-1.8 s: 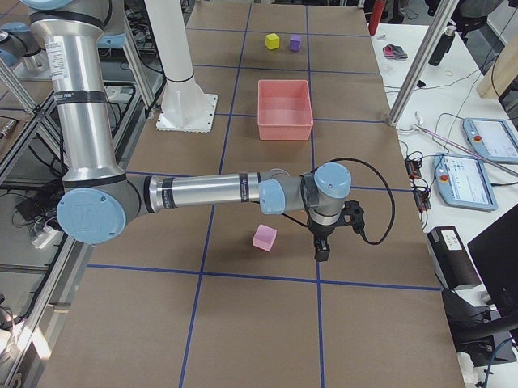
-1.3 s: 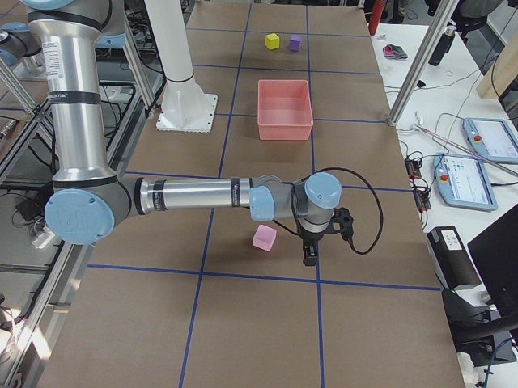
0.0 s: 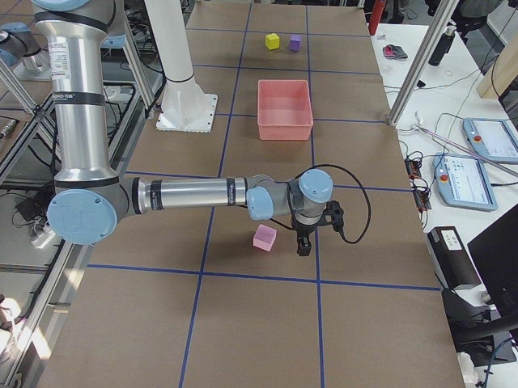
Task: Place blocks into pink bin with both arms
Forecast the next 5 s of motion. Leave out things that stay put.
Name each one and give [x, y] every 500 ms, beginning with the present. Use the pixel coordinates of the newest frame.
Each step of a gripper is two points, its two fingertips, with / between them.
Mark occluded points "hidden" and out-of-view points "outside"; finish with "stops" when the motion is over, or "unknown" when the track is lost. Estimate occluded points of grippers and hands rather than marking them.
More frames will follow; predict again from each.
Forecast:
pink block: [265, 238] [265, 238] [267, 234] [270, 228] [273, 221] [285, 195] [306, 149] [300, 130] [289, 116] hidden hidden
yellow block: [272, 41] [272, 41] [272, 41] [272, 41] [272, 41] [272, 41] [272, 41] [272, 41] [272, 41] [276, 53] [281, 67]
robot's left gripper: [290, 0]/[289, 7] [290, 5]/[290, 11] [291, 5]/[291, 12] [291, 6]/[291, 12] [290, 17]/[289, 24] [283, 27]/[284, 33] [274, 32]/[278, 39] [270, 34]/[274, 41] [270, 38]/[272, 43] [277, 44]/[279, 47] [291, 50]/[296, 52]
robot's right gripper: [296, 222]/[297, 246] [281, 216]/[277, 239] [272, 221]/[266, 242] [268, 224]/[261, 245] [270, 223]/[265, 236] [289, 191]/[285, 202] [310, 140]/[306, 150] [299, 113]/[295, 122] [287, 107]/[283, 115] [281, 109]/[277, 118] [284, 105]/[277, 119]

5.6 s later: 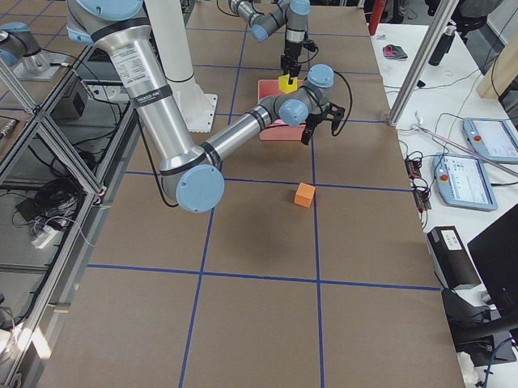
yellow block: [287, 83] [285, 93] [282, 103] stops
robot's left gripper: [284, 79]/[290, 83] [280, 95]/[285, 101] [279, 98]/[284, 104] [279, 97]/[284, 104] [279, 94]/[287, 103] [279, 94]/[287, 102] [288, 79]/[296, 86] [299, 58]/[308, 62] [300, 54]/[309, 58] [301, 53]/[309, 57] [304, 51]/[312, 55]
robot's right gripper: [313, 125]/[305, 142] [318, 162]/[310, 178] [315, 178]/[308, 193] [312, 185]/[304, 200] [310, 188]/[303, 201] [309, 191]/[303, 200] [310, 183]/[305, 192] [312, 172]/[311, 173] [311, 175]/[306, 182] [310, 175]/[300, 189] [307, 178]/[297, 192]

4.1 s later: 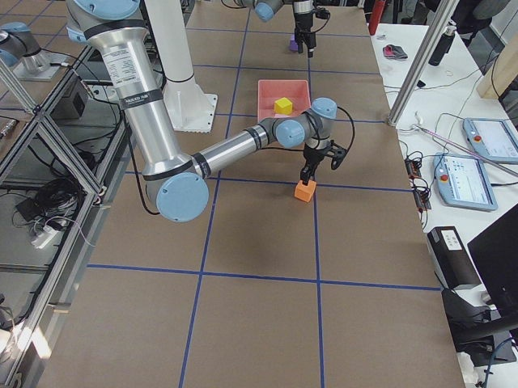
orange block: [305, 190] [305, 190] [306, 190] [308, 179] [313, 155] [311, 131] [288, 107] [273, 98] [266, 102] [265, 106] [264, 111]
robot's left gripper: [300, 54]/[309, 58] [301, 53]/[309, 57] [305, 49]/[313, 54] [311, 34]/[315, 40] [307, 18]/[305, 27] [303, 18]/[298, 26] [299, 21]/[295, 29] [299, 22]/[295, 30] [294, 32]/[292, 39] [293, 39]/[291, 46] [294, 41]/[291, 47]
robot's right gripper: [310, 176]/[305, 184] [310, 176]/[300, 190] [307, 178]/[297, 192] [305, 182]/[296, 195] [310, 161]/[304, 171] [315, 109]/[308, 119] [288, 89]/[282, 97] [269, 94]/[263, 102] [265, 97]/[259, 105] [266, 95]/[258, 107] [270, 94]/[262, 106]

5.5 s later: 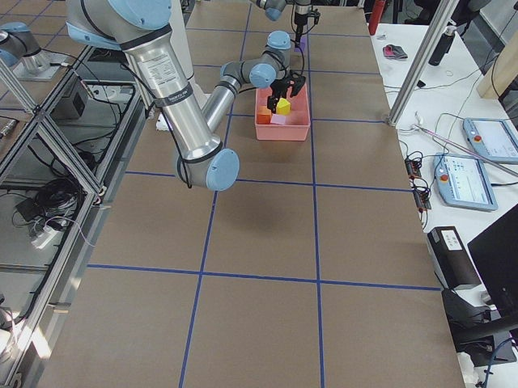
purple block: [298, 46] [291, 53] [281, 67] [270, 81] [268, 88] [267, 95] stops
robot's left gripper: [298, 42]/[297, 47] [288, 50]/[290, 54] [269, 70]/[270, 76] [265, 80]/[266, 86] [267, 84]/[269, 90] [268, 83]/[270, 91] [276, 67]/[278, 74] [291, 31]/[290, 38] [301, 5]/[298, 12] outside/[299, 3] outside/[298, 0]
robot's right gripper: [284, 100]/[275, 114] [297, 129]/[290, 144] [299, 149]/[295, 165] [301, 154]/[297, 171] [302, 156]/[297, 173] [302, 157]/[298, 173] [306, 157]/[302, 174] [310, 182]/[307, 201] [309, 199]/[307, 223] [301, 215]/[299, 242] [303, 229]/[302, 257]

